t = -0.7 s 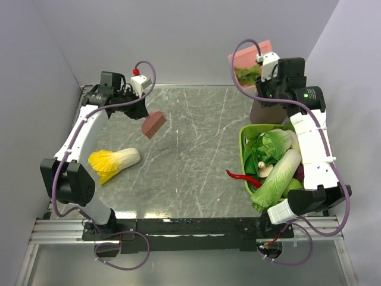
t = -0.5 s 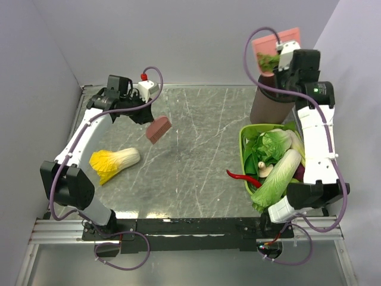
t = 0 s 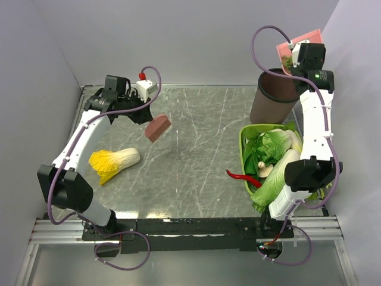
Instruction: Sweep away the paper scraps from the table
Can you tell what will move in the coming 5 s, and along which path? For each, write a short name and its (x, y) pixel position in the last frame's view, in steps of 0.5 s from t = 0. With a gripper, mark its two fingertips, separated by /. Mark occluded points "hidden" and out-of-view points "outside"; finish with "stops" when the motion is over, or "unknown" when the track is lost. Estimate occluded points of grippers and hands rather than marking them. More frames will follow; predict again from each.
pink hand brush: (155, 126) (156, 127) (157, 127) (158, 127) (160, 125) (159, 123) (153, 124) hidden hidden (166, 159) (166, 162)
pink dustpan: (301, 55) (305, 61) (310, 62) (313, 63) (314, 67) (294, 49) (229, 80) (199, 122) (199, 145) (198, 149) (198, 149)
robot's left gripper: (152, 118)/(153, 119) (153, 119)/(154, 120) (153, 119)/(154, 119) (154, 119)/(155, 119) (156, 116)/(157, 117) (155, 115)/(156, 115) (152, 113)/(153, 114) (157, 133)/(157, 134) (160, 149)/(160, 150) (165, 155)/(166, 164) (153, 134)/(163, 152)
robot's right gripper: (306, 86)/(313, 84) (320, 87)/(326, 83) (328, 81)/(330, 75) (335, 76)/(337, 70) (337, 78)/(339, 72) (324, 60)/(326, 54) (242, 104)/(246, 99) (209, 144)/(212, 142) (213, 159)/(216, 156) (214, 160)/(220, 155) (211, 123)/(227, 113)

